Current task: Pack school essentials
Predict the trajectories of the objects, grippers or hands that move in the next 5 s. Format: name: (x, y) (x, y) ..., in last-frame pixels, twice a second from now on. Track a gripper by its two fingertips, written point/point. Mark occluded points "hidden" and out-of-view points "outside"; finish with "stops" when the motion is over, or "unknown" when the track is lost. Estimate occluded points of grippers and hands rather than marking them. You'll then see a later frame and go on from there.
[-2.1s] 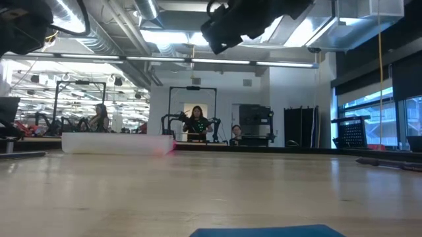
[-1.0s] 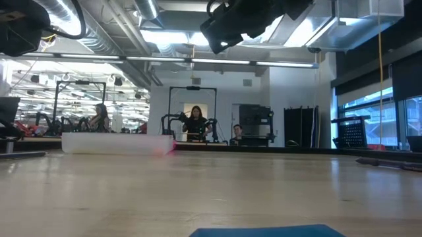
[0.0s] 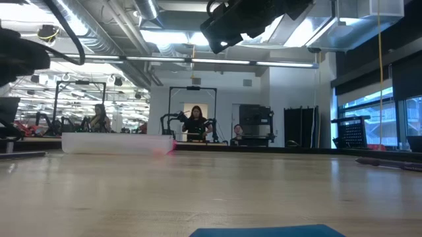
dark pencil with red eraser: (18, 155) (18, 155) (18, 155) (18, 155) (18, 155) (18, 155) (20, 156) (27, 152) (35, 130) (59, 102) (92, 97)
robot's left gripper: outside outside outside outside outside outside outside outside outside (5, 92)/(6, 91) (55, 96)/(55, 95)
robot's right gripper: (213, 32)/(207, 37) (213, 32)/(207, 37) (213, 32)/(207, 37) (213, 32)/(207, 37) (213, 32)/(207, 37) (213, 32)/(207, 37) (213, 32)/(207, 37) (213, 32)/(207, 37) (213, 32)/(207, 37) (212, 31)/(205, 35) (198, 51)/(195, 54)

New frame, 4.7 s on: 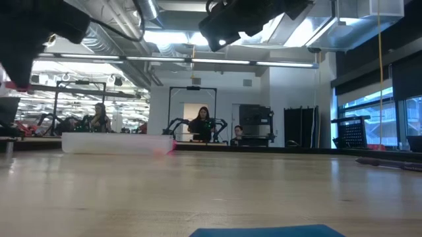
dark pencil with red eraser: (71, 90) (107, 101) (116, 106) (120, 119) (116, 133) (115, 136) (114, 138) (113, 144) stops
robot's left gripper: (24, 90)/(24, 89) (70, 99)/(71, 99) (87, 106)/(87, 106) (89, 117)/(89, 117) (86, 130)/(86, 130) (84, 133)/(84, 134) (85, 133)/(84, 134) (76, 128)/(76, 130) (78, 99)/(79, 98) (7, 70)/outside outside
robot's right gripper: (210, 29)/(204, 34) (195, 59)/(194, 61) (195, 60)/(194, 62) (195, 60)/(194, 62) (195, 60)/(194, 62) (195, 60)/(194, 62) (195, 60)/(194, 62) (195, 60)/(194, 62) (197, 61)/(196, 63) (206, 29)/(203, 32) (215, 27)/(211, 30)

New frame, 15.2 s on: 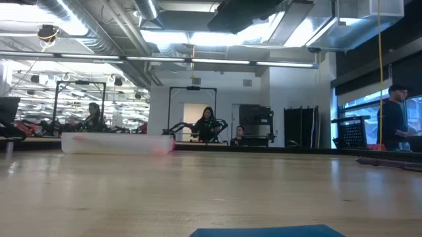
pale pink stapler: hidden hidden hidden hidden hidden hidden hidden hidden (29, 134) (71, 119) (105, 102)
robot's left gripper: outside outside outside outside outside outside outside outside (44, 144)/(12, 151) (105, 127)/(91, 128) (122, 106)/(113, 103)
robot's right gripper: (214, 26)/(211, 30) (214, 26)/(210, 29) (214, 25)/(210, 29) (214, 25)/(210, 29) (214, 25)/(210, 29) (214, 25)/(210, 29) (213, 24)/(209, 28) (214, 16)/(212, 21) (217, 22)/(216, 25) (228, 14)/(228, 18) (232, 18)/(231, 21)

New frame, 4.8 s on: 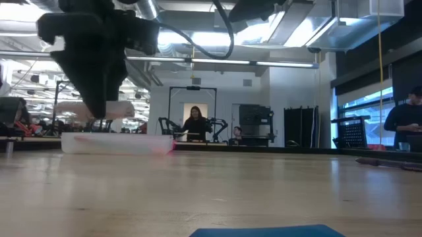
pale pink stapler: (96, 110) (118, 91) (145, 107) (146, 115) (147, 124) (150, 128) (150, 128) (148, 132) (145, 137) (142, 142) (140, 146)
robot's left gripper: (114, 119)/(103, 120) (130, 97)/(122, 97) (154, 109)/(150, 113) (153, 126)/(150, 132) (153, 128)/(150, 134) (158, 128)/(155, 133) (157, 128)/(155, 133) (156, 131)/(152, 137) (155, 135)/(152, 141) (156, 135)/(152, 141) (158, 118)/(159, 120)

